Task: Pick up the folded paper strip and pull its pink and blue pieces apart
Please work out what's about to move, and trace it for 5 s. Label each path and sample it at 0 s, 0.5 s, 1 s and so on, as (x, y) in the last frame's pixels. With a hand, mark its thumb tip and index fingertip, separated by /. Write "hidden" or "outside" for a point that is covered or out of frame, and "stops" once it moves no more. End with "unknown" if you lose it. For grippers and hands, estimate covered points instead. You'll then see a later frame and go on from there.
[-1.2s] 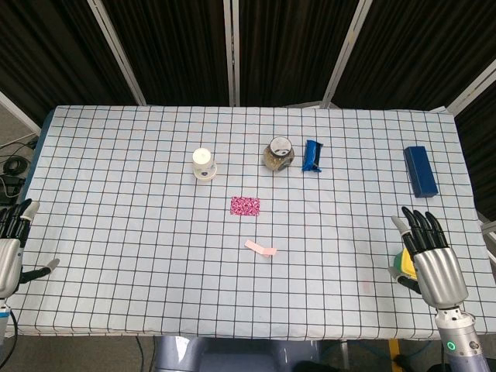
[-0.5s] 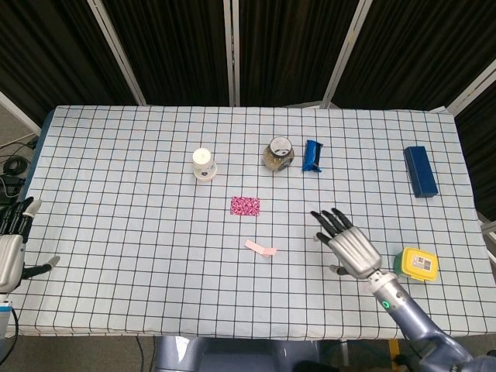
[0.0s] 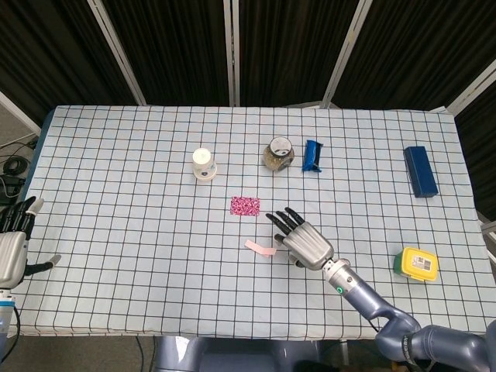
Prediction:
blue paper strip with pink reverse: (257, 248) (257, 248) (257, 248) (257, 249) (257, 249) (257, 249) (257, 249) (258, 247) (254, 239) (245, 224) (241, 217)
short pink paper strip: (268, 251) (268, 251) (268, 252) (267, 252) (267, 252) (267, 252) (266, 251) (264, 248) (259, 237) (250, 221) (245, 214)
left robot hand: (60, 256)/(43, 200) (59, 257)/(42, 200) (59, 257)/(42, 200) (60, 257)/(44, 201) (60, 257)/(44, 201) (61, 257)/(45, 201) (61, 257)/(44, 201) (65, 257)/(50, 201) (84, 255)/(74, 199) (138, 251)/(136, 204) (195, 243)/(199, 213)
right robot hand: (290, 257)/(277, 245) (285, 258)/(274, 250) (282, 257)/(272, 250) (275, 257)/(267, 249) (270, 253)/(263, 246) (266, 253)/(259, 247) (264, 253)/(258, 247) (258, 247)/(254, 242) (251, 235)/(248, 232) (244, 221)/(240, 217) (241, 214)/(238, 209)

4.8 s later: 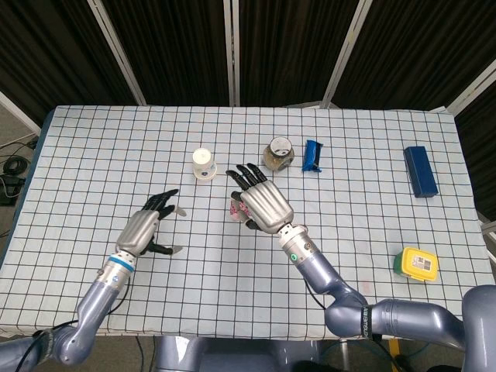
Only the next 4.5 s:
blue paper strip with pink reverse: (241, 219) (242, 215) (241, 216) (237, 217) (234, 217) (231, 217) (226, 216) (198, 213) (199, 226) (199, 226)
short pink paper strip: (245, 215) (246, 212) (244, 213) (243, 214) (240, 215) (241, 214) (246, 211) (271, 205) (264, 191) (263, 191)
left robot hand: (181, 248)/(185, 215) (216, 236)/(220, 210) (231, 225)/(233, 210) (236, 220)/(235, 211) (234, 221)/(233, 213) (233, 221)/(232, 214) (229, 219)/(228, 213) (198, 217)/(199, 210) (191, 224)/(184, 172) (131, 213)/(117, 159)
right robot hand: (241, 215)/(237, 211) (242, 212)/(238, 207) (241, 213)/(237, 208) (240, 214)/(236, 208) (237, 215)/(234, 210) (240, 214)/(236, 209) (246, 211)/(242, 205) (272, 205)/(268, 199) (304, 221)/(288, 167) (373, 225)/(370, 167)

